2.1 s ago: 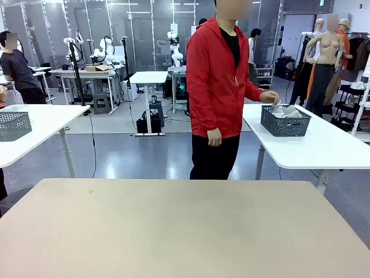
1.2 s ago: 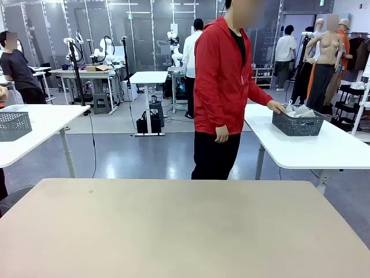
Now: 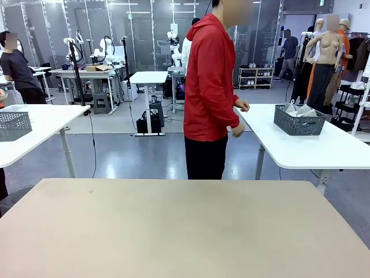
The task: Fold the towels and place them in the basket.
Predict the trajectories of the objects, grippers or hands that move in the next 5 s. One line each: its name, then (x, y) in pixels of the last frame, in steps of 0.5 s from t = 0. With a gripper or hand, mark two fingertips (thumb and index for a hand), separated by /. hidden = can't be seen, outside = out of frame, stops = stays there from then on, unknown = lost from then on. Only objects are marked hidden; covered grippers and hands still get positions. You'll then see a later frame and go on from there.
gray plastic basket: (300, 120) (300, 120) (300, 115) (301, 89) (295, 72) (296, 68) (297, 64) (297, 60) (296, 103) (303, 127) (331, 138)
green towel: hidden hidden hidden hidden (286, 69) (280, 83) (275, 97) (269, 112) (269, 112) hidden (269, 112)
light gray towel: (301, 112) (301, 112) (300, 106) (298, 80) (285, 83) (284, 91) (283, 99) (282, 108) (282, 108) (282, 108) hidden
pale green towel: hidden hidden hidden hidden (282, 73) (275, 85) (268, 97) (262, 108) (262, 108) hidden hidden
hand on the left: (243, 130)/(240, 135) (281, 121)/(282, 127) (310, 108)/(313, 114) (305, 80)/(308, 86) (298, 63)/(304, 68) (299, 60)/(304, 65) (299, 58)/(304, 62) (299, 55)/(305, 58) (298, 95)/(304, 100) (298, 122)/(301, 129) (268, 144)/(266, 151)
hand on the right: (244, 109)/(247, 111) outside outside (282, 80)/(287, 81) (274, 68)/(277, 66) (274, 66)/(278, 62) (275, 64)/(278, 59) (275, 61)/(278, 55) (282, 84)/(287, 83) outside (306, 123)/(313, 122)

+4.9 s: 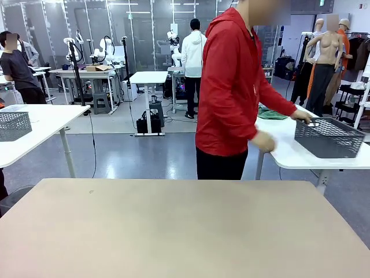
gray plastic basket: (330, 137) (338, 139) (343, 140) stops
light blue towel: (267, 105) (267, 105) (267, 105) (266, 104) (263, 106) (260, 111) (257, 114) (253, 118) (263, 112) (280, 101) (233, 116)
hand on the left: (273, 143)/(272, 149) (246, 150)/(244, 155) (240, 157)/(237, 161) (252, 158)/(247, 163) (256, 143)/(253, 147) (269, 102)/(270, 105) (270, 105)/(270, 109) (263, 112)/(260, 118) (277, 95)/(274, 101) (276, 79)/(274, 85) (208, 88)/(206, 95)
hand on the right: (307, 123)/(314, 122) (302, 122)/(311, 122) (284, 113)/(292, 113) (262, 98)/(266, 98) (260, 95)/(263, 95) (265, 87)/(268, 85) (261, 88)/(265, 86) (253, 91)/(256, 90) (267, 83)/(271, 83) (285, 69)/(290, 71) (261, 82)/(263, 88)

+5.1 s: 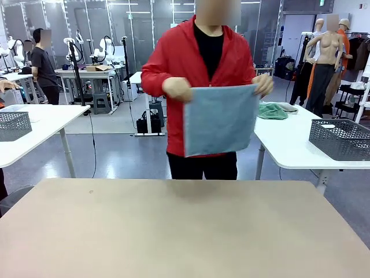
light blue towel: (220, 120) (176, 148) (162, 186) (168, 230) stops
hand on the left: (191, 91)/(190, 98) (131, 111)/(127, 115) (111, 134)/(106, 136) (133, 196)/(127, 199) (132, 188)/(121, 192) (150, 183)/(141, 187) (173, 179)/(168, 183) (198, 168)/(195, 172) (226, 152)/(222, 157) (247, 140)/(243, 144) outside
hand on the right: (255, 86)/(256, 93) (220, 110)/(219, 118) (217, 134)/(217, 140) (212, 198)/(217, 202) (213, 189)/(220, 193) (220, 167)/(226, 170) (228, 141)/(233, 145) (237, 124)/(241, 127) (247, 114)/(251, 115) (257, 100)/(262, 100) (265, 78)/(269, 75)
robot's left gripper: outside outside outside outside outside outside outside outside/(5, 63) (49, 90)/(67, 79) (64, 151)/(81, 136) (64, 165)/(79, 148)
robot's right gripper: outside outside outside outside outside outside outside (359, 59)/outside (273, 97)/(279, 106) (255, 148)/(256, 162) (256, 157)/(258, 172)

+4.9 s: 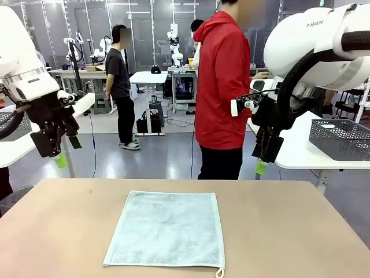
green towel: hidden hidden hidden hidden (291, 99) (279, 123) (272, 128) stops
hand on the left: outside outside outside outside (302, 84)/(302, 89) (273, 122)/(271, 127) (265, 127)/(261, 134) (284, 122)/(280, 129) (293, 127)/(288, 132) (287, 130)/(283, 136) (277, 129)/(274, 134)
hand on the right: (265, 78)/(269, 75) outside outside outside (283, 74)/(286, 71) outside outside outside outside outside (263, 115)/(266, 115)
robot's left gripper: (64, 165)/(79, 148) (64, 163)/(79, 146) (88, 191)/(101, 171) (98, 241)/(107, 214) (97, 265)/(108, 236) (100, 270)/(114, 241) (101, 270)/(114, 242) outside/(115, 251) outside/(116, 250) (105, 277)/(117, 253) (107, 271)/(116, 252)
robot's right gripper: (255, 157)/(257, 172) (256, 156)/(258, 171) (243, 176)/(246, 195) (234, 210)/(232, 235) (230, 231)/(227, 257) (225, 239)/(224, 266) (225, 239)/(224, 266) (222, 243)/(223, 271) (218, 249)/(219, 277) (217, 250)/(217, 275) (216, 251)/(217, 274)

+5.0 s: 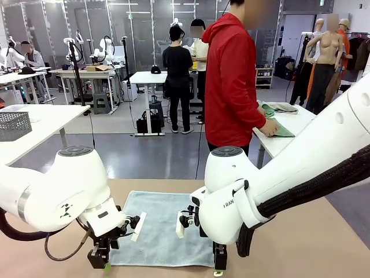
light blue towel: (166, 229) (166, 229) (166, 229) (166, 229) (166, 229) (166, 228) (166, 228) (166, 227) (165, 222) (165, 217) (166, 213)
green towel: (273, 127) (274, 122) (271, 114) (271, 118) (271, 123) (271, 125) (271, 125) (268, 121) (280, 132) (291, 143) (295, 148)
hand on the left: (277, 129)/(274, 134) (270, 118)/(268, 124) (268, 120)/(267, 126) (270, 122)/(267, 127) (269, 123)/(266, 129) (273, 123)/(270, 128) (283, 126)/(282, 130) (279, 119)/(277, 125) (291, 130)/(291, 136) (304, 142)/(304, 147) (302, 148)/(303, 154)
hand on the right: (263, 115)/(266, 115) (264, 110)/(268, 112) (265, 99)/(272, 98) (271, 108)/(277, 110) (275, 122)/(281, 121) (273, 120)/(280, 121) outside outside outside outside outside
robot's left gripper: (107, 271)/(116, 252) (107, 272)/(115, 253) (107, 269)/(113, 254) (109, 263)/(111, 258) (110, 261)/(111, 259) (110, 261)/(111, 259) (110, 260)/(111, 258) (109, 254)/(110, 252) (105, 235)/(106, 233) (107, 230)/(108, 228) (122, 204)/(122, 202)
robot's right gripper: (216, 251)/(217, 274) (216, 251)/(217, 274) (216, 251)/(216, 274) (215, 256)/(215, 269) (215, 257)/(215, 263) (216, 257)/(216, 260) (216, 257)/(216, 259) (214, 251)/(214, 253) (212, 235)/(212, 238) (212, 230)/(212, 232) (210, 205)/(211, 206)

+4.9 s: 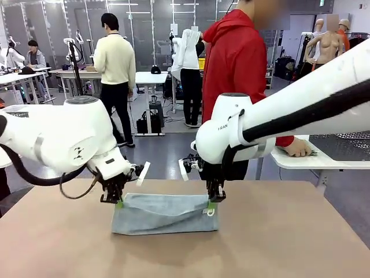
hand on the left: (309, 148)/(310, 154) (275, 150)/(276, 156) outside outside outside (250, 158)/(247, 165) outside outside outside outside (290, 85)/(293, 91)
robot's left gripper: (120, 206)/(120, 205) (129, 194)/(130, 192) (128, 190)/(128, 189) (125, 197)/(126, 191) (122, 194)/(125, 179) (103, 187)/(112, 170) (86, 184)/(98, 167) (91, 183)/(101, 166) (75, 169)/(86, 153) (69, 171)/(83, 156) (69, 171)/(83, 155)
robot's right gripper: (210, 206)/(211, 208) (207, 200)/(207, 202) (208, 196)/(209, 197) (208, 194)/(210, 198) (206, 187)/(209, 197) (202, 170)/(203, 183) (231, 164)/(214, 171) (242, 187)/(217, 184) (241, 182)/(217, 180) (240, 183)/(215, 182) (231, 192)/(206, 190)

